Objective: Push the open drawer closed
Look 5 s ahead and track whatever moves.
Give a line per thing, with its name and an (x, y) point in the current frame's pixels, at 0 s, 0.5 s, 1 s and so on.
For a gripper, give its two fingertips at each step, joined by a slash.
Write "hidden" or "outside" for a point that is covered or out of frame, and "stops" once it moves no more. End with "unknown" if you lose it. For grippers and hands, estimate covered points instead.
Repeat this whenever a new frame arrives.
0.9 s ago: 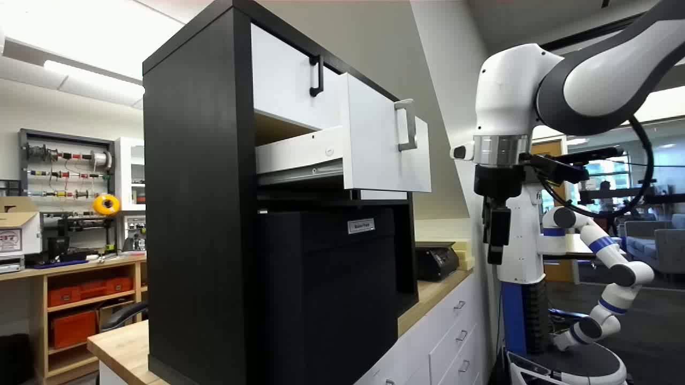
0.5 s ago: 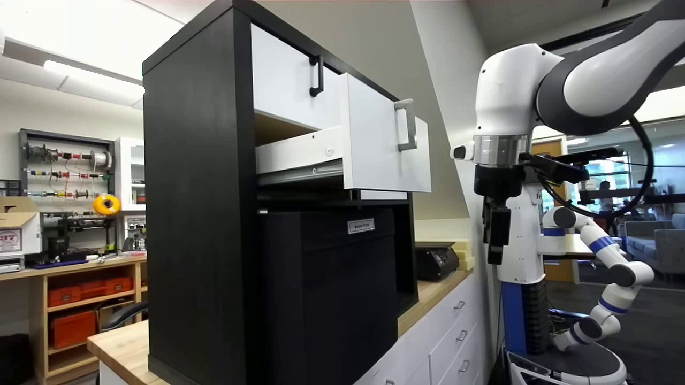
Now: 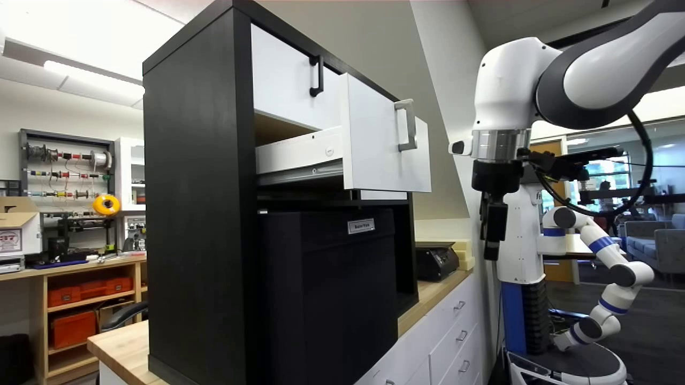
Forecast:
white drawer with grey handle: (358, 143) (358, 143) (358, 143) (358, 143) (358, 143) (358, 143) (358, 143) (359, 143) (354, 144) (342, 147) (327, 151)
gripper: (485, 240)/(489, 258) (470, 206)/(469, 219) (457, 170)/(450, 177) (447, 147)/(433, 148) (436, 132)/(414, 128) (429, 128)/(405, 124) (423, 138)/(405, 136) (413, 140)/(407, 139) (404, 141)/(400, 141) (382, 145)/(379, 145) (358, 149)/(355, 149)

